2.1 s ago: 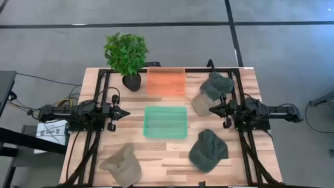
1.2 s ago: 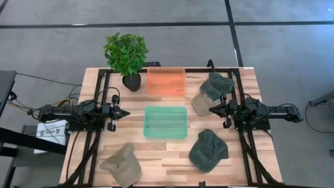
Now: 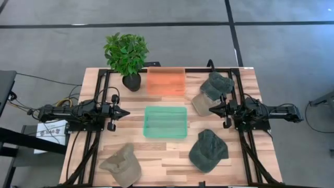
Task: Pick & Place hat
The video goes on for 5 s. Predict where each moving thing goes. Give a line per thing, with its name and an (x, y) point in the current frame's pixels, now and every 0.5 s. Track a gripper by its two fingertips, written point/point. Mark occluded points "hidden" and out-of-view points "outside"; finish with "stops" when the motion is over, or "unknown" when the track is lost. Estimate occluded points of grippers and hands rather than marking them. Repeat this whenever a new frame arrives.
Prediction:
tan baseball cap: (122, 166) (122, 166) (122, 166) (122, 166) (122, 166) (122, 166) (122, 166) (122, 166) (122, 166) (123, 164) (126, 154)
robot's left gripper: (130, 113)/(130, 113) (130, 109)/(130, 109) (146, 99)/(146, 99) (151, 109)/(151, 109) (135, 129)/(135, 129) (128, 135)/(132, 137) (117, 149)/(121, 153) (114, 156)/(118, 159) (115, 155)/(117, 157) (115, 154)/(115, 155) (123, 146)/(124, 147)

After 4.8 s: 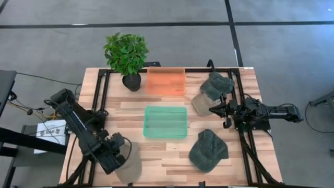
tan baseball cap: (124, 162) (129, 143) (137, 130) (153, 112) (159, 116) (163, 119) stops
robot's left gripper: (117, 148)/(117, 149) (128, 142)/(128, 143) (131, 128)/(131, 129) (152, 112)/(152, 113) (163, 119)/(163, 120) (164, 114)/(164, 115) (162, 109)/(163, 112) (161, 98)/(161, 105) (159, 90)/(159, 96) (145, 96)/(145, 96) (141, 104)/(141, 104)

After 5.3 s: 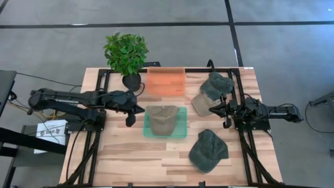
robot's left gripper: (145, 111)/(145, 111) (149, 115)/(149, 115) (141, 114)/(141, 114) (135, 115)/(135, 115) (133, 113)/(133, 113) stops
robot's right gripper: (209, 110)/(209, 109) (209, 109)/(209, 108) (212, 97)/(212, 97) (195, 91)/(195, 91) (208, 85)/(208, 85) (225, 75)/(229, 74) (232, 73)/(241, 74) (228, 82)/(237, 84) (228, 80)/(236, 82) (223, 84)/(230, 87) (219, 85)/(224, 87)

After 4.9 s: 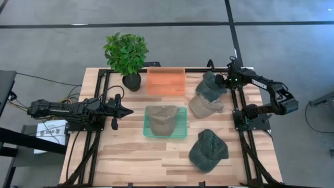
dark green baseball cap: (211, 87) (212, 87) (215, 84) (211, 71) (192, 62) (166, 65) (161, 73) (162, 78) (164, 81) stops
robot's right gripper: (218, 85)/(224, 87) (221, 86)/(221, 86) (223, 78)/(223, 78) (222, 62)/(222, 62) (198, 51)/(198, 51) (170, 57)/(170, 57) (163, 66)/(163, 66) (167, 71)/(167, 71) (170, 76)/(172, 75) (172, 73)/(179, 69) (176, 70)/(182, 66)

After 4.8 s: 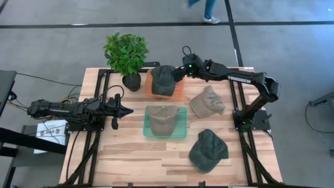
robot's left gripper: (133, 111)/(133, 111) (133, 111)/(133, 111) (134, 112)/(134, 112) (147, 116)/(147, 116) (150, 121)/(150, 121) (147, 125)/(147, 125) (138, 123)/(138, 123) stops
robot's right gripper: (175, 69)/(182, 66) (176, 78)/(183, 75) (187, 93)/(188, 93) (200, 106)/(200, 106) (210, 124)/(210, 124) (191, 122)/(191, 122) (187, 120)/(187, 120) (214, 119)/(214, 119) (220, 114)/(222, 114) (216, 104)/(224, 107) (215, 104)/(223, 107)

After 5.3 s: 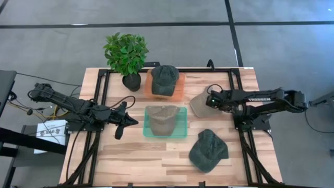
tan baseball cap: (207, 103) (208, 102) (199, 102) (189, 102) (176, 105) (160, 116) (159, 120) (160, 122) (162, 125) stops
robot's right gripper: (212, 106)/(219, 109) (215, 107)/(216, 108) (209, 100)/(209, 100) (207, 87)/(207, 87) (182, 100)/(182, 100) (163, 114)/(163, 113) (163, 117)/(163, 117) (164, 125)/(165, 123) (168, 125)/(170, 121) (171, 126)/(175, 118) (178, 120)/(183, 113)

